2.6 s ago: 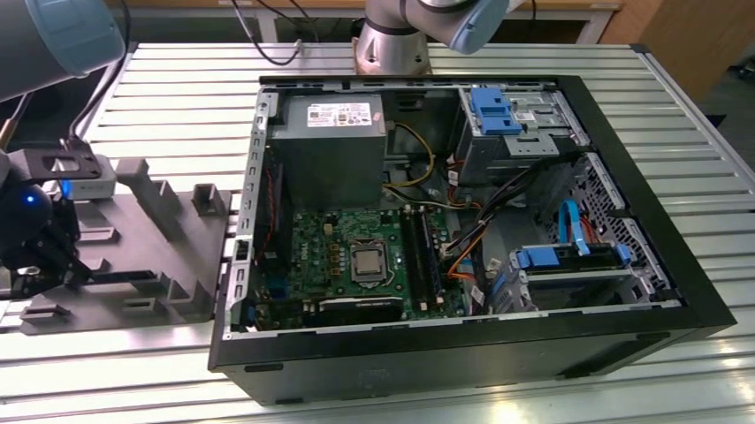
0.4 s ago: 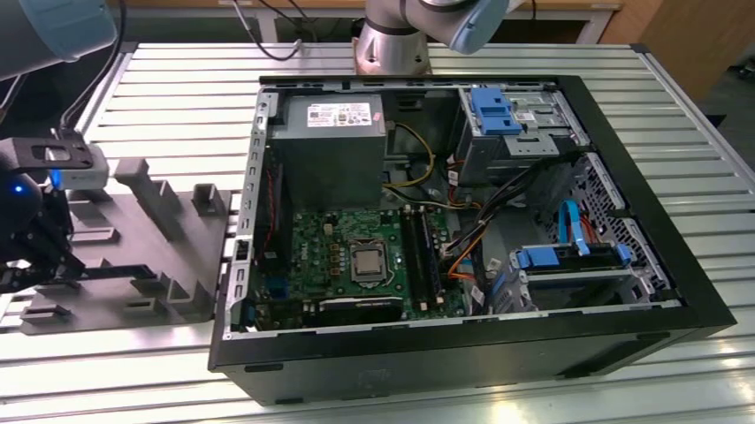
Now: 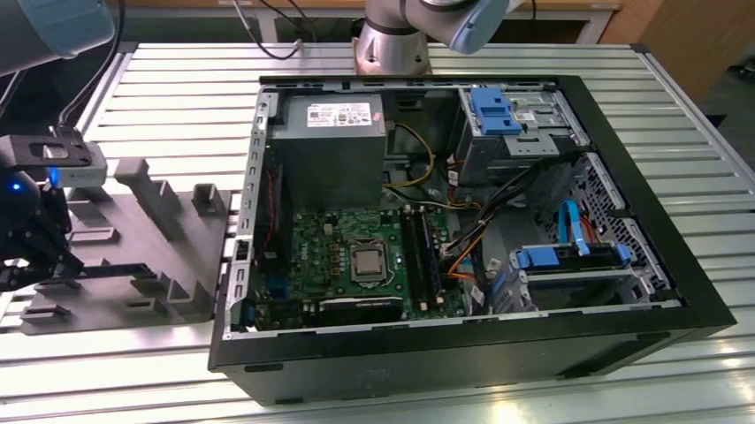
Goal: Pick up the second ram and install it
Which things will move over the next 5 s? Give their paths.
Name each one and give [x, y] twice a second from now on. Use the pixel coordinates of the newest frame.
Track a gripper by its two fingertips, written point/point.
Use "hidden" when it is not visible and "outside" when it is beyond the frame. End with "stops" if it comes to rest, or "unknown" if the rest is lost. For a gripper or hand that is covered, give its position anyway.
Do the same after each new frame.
black RAM stick: [85, 273] [85, 273] [84, 272] [83, 271] [80, 268] [78, 265] [76, 262] [74, 259] [70, 255] [68, 252] [65, 249]
gripper: [70, 270]/[69, 271] [69, 270]/[69, 271] [69, 270]/[69, 271] [67, 268]/[67, 269] [65, 265]/[64, 266] [62, 262]/[62, 263] [59, 259]/[59, 260] [55, 256]/[55, 257] [52, 252]/[51, 254] [48, 249]/[48, 250] [45, 246]/[44, 247]

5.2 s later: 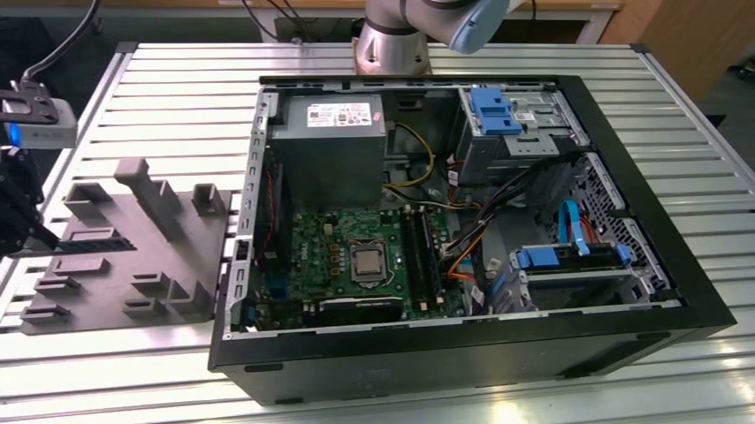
black RAM stick: [64, 247] [61, 244] [58, 241] [55, 237] [52, 233] [49, 229] [45, 225] [43, 221] [40, 217] [37, 213] [34, 208]
gripper: [43, 244]/[43, 246] [39, 241]/[39, 242] [35, 237]/[34, 238] [31, 233]/[30, 234] [27, 229]/[27, 231] [23, 225]/[22, 226] [19, 220]/[19, 222] [16, 216]/[16, 217] [14, 212]/[13, 214] [11, 208]/[10, 209] [7, 203]/[6, 205]

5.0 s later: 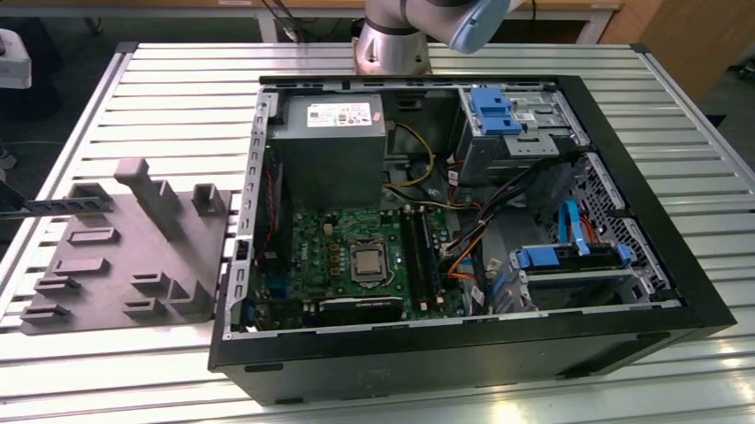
black RAM stick: [34, 208] [31, 204] [29, 200] [26, 197] [24, 196] [21, 192] [17, 188] [15, 185] [11, 181] [9, 177] [5, 172]
gripper: [7, 203]/[6, 205] [3, 199]/[2, 201] outside outside outside outside outside outside outside outside outside

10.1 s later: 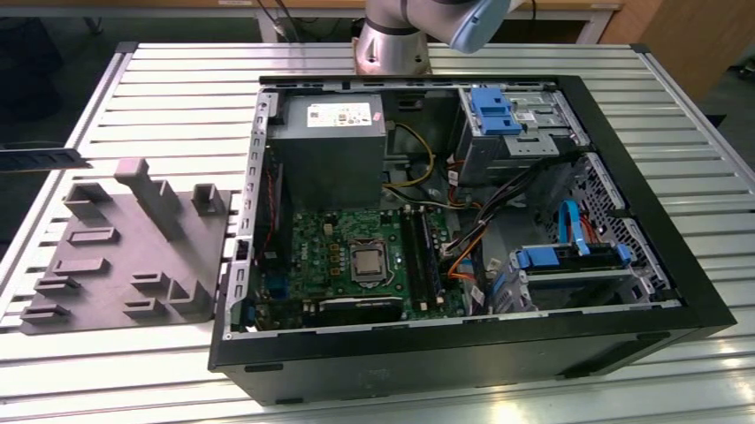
black RAM stick: [6, 161] [8, 161] [10, 161] [12, 161] [14, 161] [16, 161] [17, 161] [19, 161] stops

